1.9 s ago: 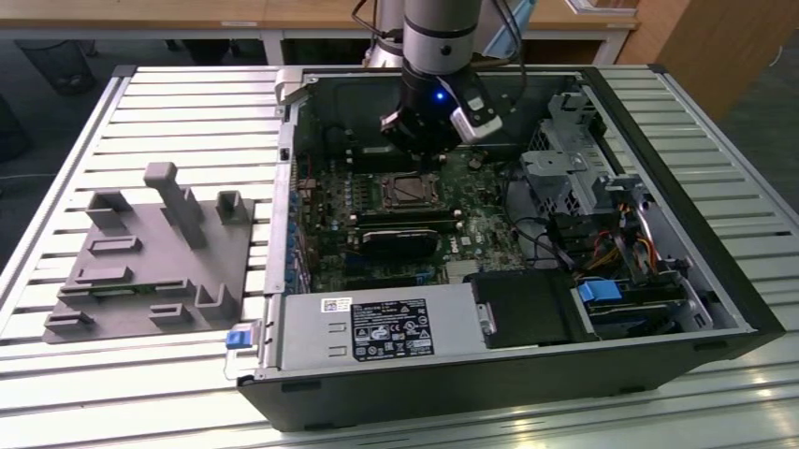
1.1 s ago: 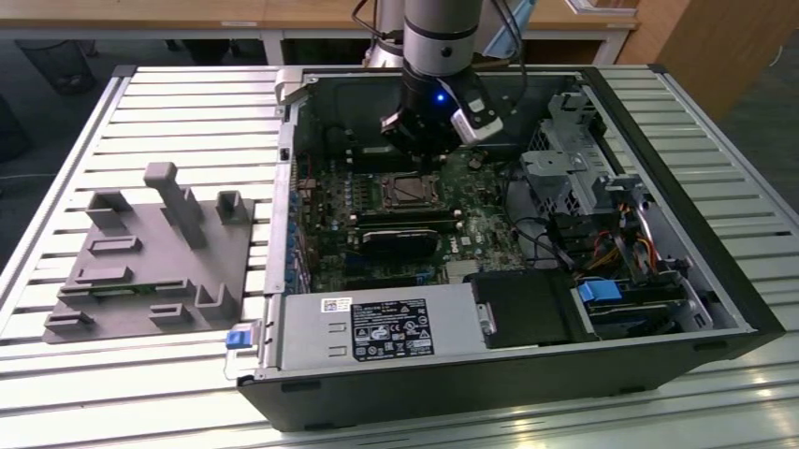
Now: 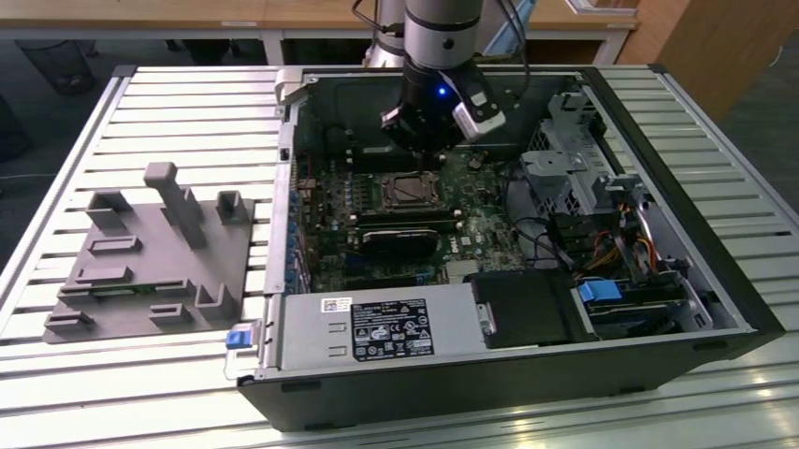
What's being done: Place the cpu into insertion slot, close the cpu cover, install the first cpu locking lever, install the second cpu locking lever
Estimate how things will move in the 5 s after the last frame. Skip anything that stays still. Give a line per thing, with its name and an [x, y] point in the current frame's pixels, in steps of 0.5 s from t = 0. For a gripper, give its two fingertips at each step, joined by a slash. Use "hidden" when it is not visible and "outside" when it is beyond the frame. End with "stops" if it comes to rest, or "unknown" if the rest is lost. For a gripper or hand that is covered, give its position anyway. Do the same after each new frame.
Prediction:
metal cpu locking lever: [431, 167] [431, 168] [432, 169] [432, 169] [433, 170] [433, 171] [433, 174] [433, 177] [433, 180] stops
gripper: [425, 177]/[425, 177] [426, 181]/[425, 181] [426, 183]/[426, 183] [427, 181]/[426, 181] [427, 180]/[427, 180] [428, 185]/[427, 185] [425, 186]/[425, 186] [426, 194]/[426, 194] [426, 198]/[425, 198] [419, 202]/[419, 202] [410, 204]/[410, 204]

